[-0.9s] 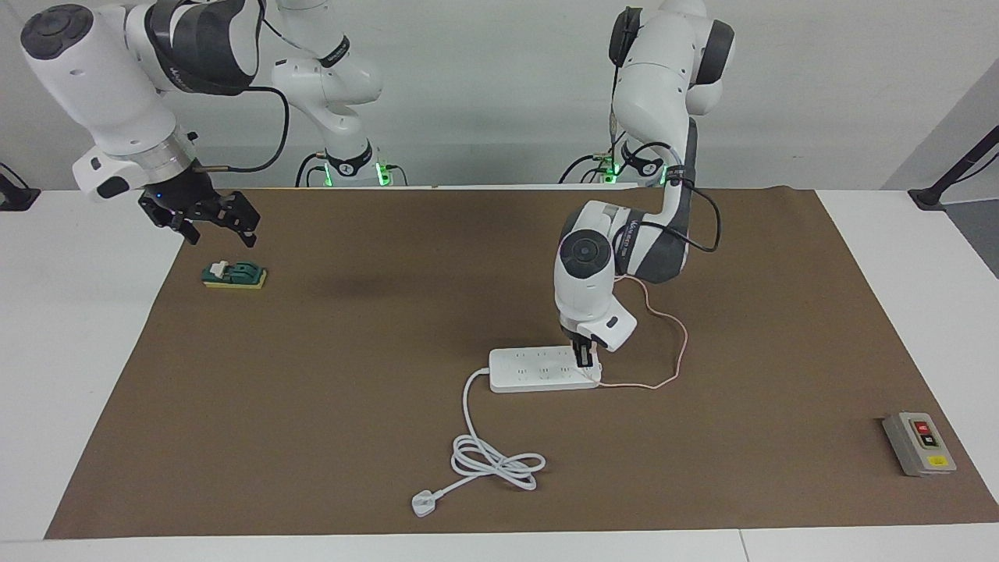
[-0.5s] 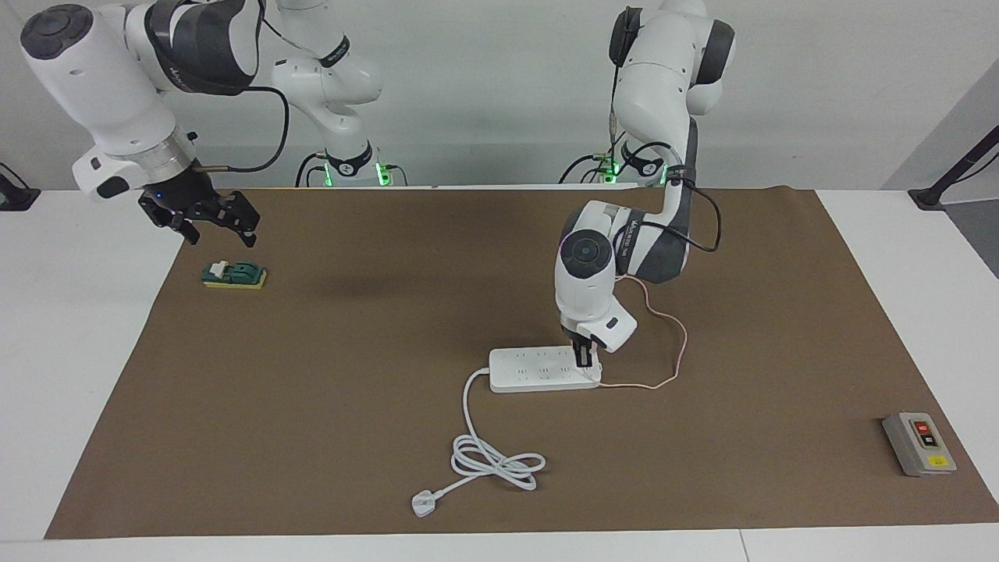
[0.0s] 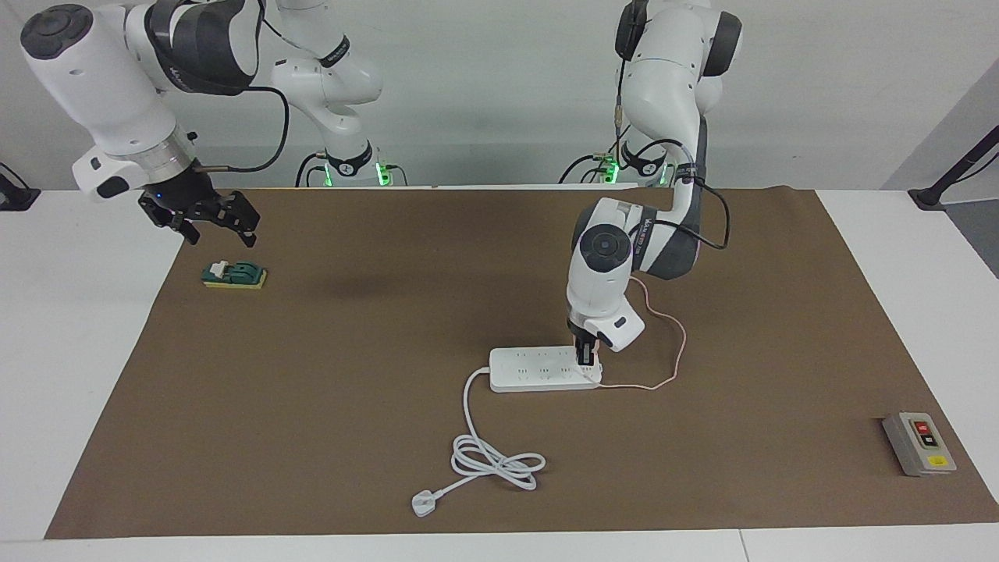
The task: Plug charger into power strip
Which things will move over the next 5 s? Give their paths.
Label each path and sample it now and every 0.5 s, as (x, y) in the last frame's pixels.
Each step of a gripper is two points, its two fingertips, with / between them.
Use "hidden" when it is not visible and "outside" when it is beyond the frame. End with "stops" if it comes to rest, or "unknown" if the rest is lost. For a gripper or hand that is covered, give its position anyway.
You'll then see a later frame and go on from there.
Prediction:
robot's left gripper: (581, 358)/(581, 344) (582, 358)/(581, 344) (582, 358)/(580, 345) (582, 358)/(581, 345) (598, 365)/(595, 333) (618, 353)/(614, 314) (686, 321)/(685, 281) (769, 267)/(784, 234) (791, 222)/(829, 206) (793, 195)/(836, 184) (784, 199)/(828, 188)

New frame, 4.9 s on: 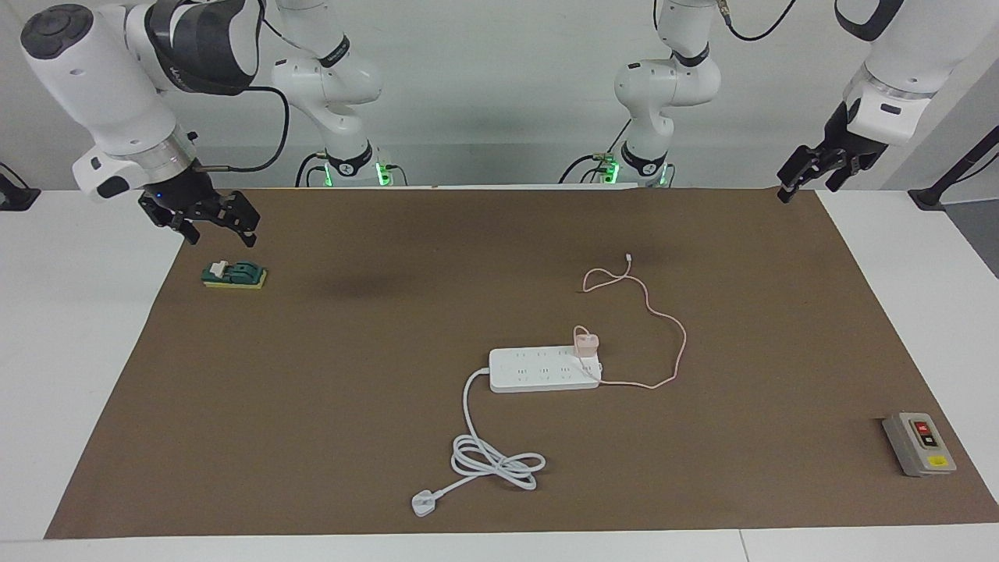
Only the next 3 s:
robot's left gripper: (785, 197)/(830, 187) (773, 203)/(818, 193) (764, 201)/(813, 197) (759, 201)/(809, 199) (759, 201)/(809, 199) (759, 201)/(810, 199) (763, 193)/(813, 191)

